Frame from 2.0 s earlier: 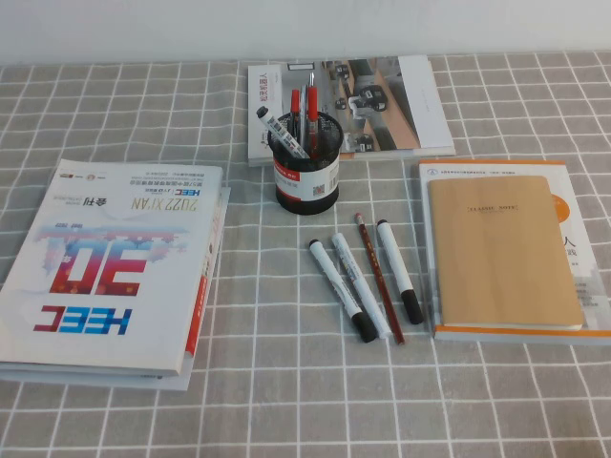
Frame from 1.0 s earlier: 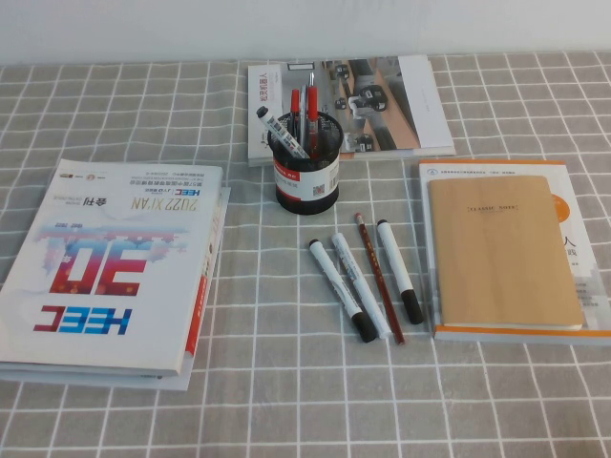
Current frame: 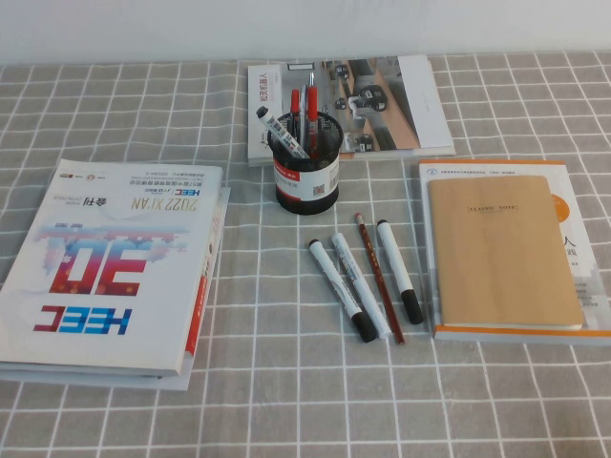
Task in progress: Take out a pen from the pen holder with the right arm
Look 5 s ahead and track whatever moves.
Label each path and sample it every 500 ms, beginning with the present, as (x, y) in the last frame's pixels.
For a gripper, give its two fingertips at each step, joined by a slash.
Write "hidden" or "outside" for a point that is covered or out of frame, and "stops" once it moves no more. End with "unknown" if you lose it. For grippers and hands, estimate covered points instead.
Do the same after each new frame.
black robot gripper: outside outside outside outside outside (422, 291)/(430, 254) (347, 257)/(349, 216) (272, 223)/(269, 179) (247, 195)/(244, 153) (251, 174)/(251, 135) (253, 169)/(253, 129)

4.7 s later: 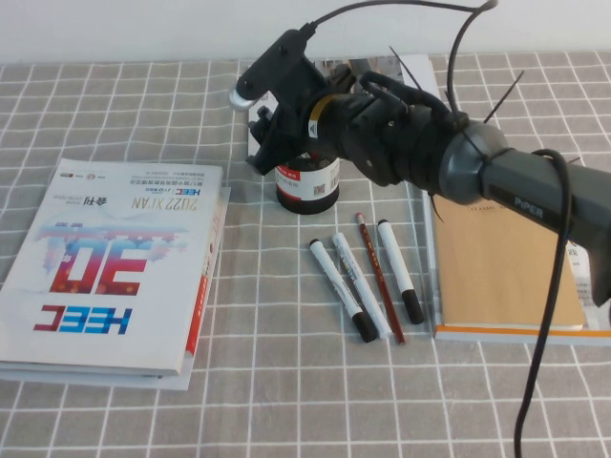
white marker with black cap: (296, 149) (296, 149) (296, 149) (297, 150) (303, 150) (309, 146) (317, 123) (332, 128) (350, 261) (321, 309) (313, 307)
black mesh pen holder: (305, 163) (305, 163) (305, 163) (307, 163) (314, 165) (319, 168) stops
black robot gripper: (253, 167)/(253, 127) (253, 170)/(253, 131) (252, 173)/(254, 135) (252, 174)/(258, 131) (257, 172)/(267, 127) (262, 161)/(275, 115) (262, 110)/(278, 66) (277, 81)/(293, 51) (307, 204)/(335, 192) (280, 253)/(307, 249) (324, 251)/(350, 251)

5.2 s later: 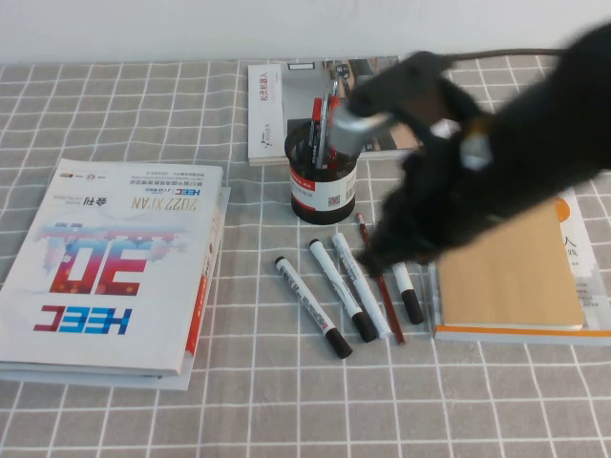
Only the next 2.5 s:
black robot gripper: (365, 264)/(388, 256) (563, 332)/(598, 410) outside outside outside outside

